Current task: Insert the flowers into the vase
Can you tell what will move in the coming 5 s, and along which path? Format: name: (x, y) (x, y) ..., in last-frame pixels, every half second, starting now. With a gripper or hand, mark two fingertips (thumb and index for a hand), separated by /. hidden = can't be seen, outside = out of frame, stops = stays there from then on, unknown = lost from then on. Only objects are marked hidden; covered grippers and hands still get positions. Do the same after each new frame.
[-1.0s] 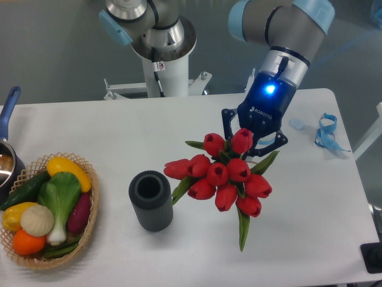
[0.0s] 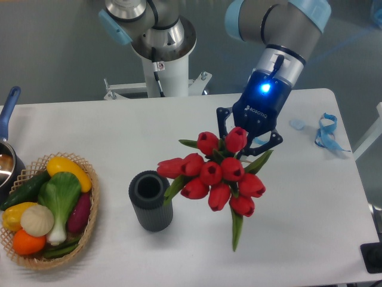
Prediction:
red tulip bouquet: (215, 176) (172, 156) (145, 143) (142, 142) (137, 151) (129, 165) (135, 173) (139, 177) (143, 187) (147, 191) (147, 191)
gripper: (228, 168)/(228, 168) (189, 165)/(189, 165) (145, 153)/(145, 153) (145, 160)/(145, 160) (146, 168)/(146, 168) (136, 177)/(135, 176) (137, 184)/(136, 183) (147, 187)/(146, 185) (153, 194)/(142, 179) (163, 198)/(141, 168) (204, 174)/(176, 151)

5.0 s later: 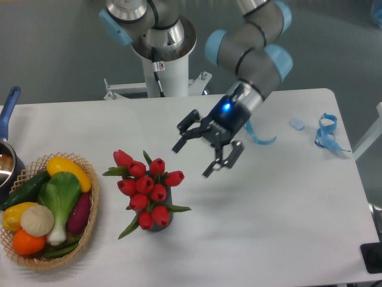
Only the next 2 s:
dark gray ribbed vase: (152, 201) (152, 201) (152, 201) (148, 201) (143, 202)
human hand: outside outside (130, 268)/(165, 246) (131, 247)/(166, 227) (132, 221)/(167, 202)
gripper: (204, 174)/(176, 151) (288, 120)/(252, 112) (319, 87)/(286, 78) (328, 66)/(301, 50) (329, 62)/(303, 46)

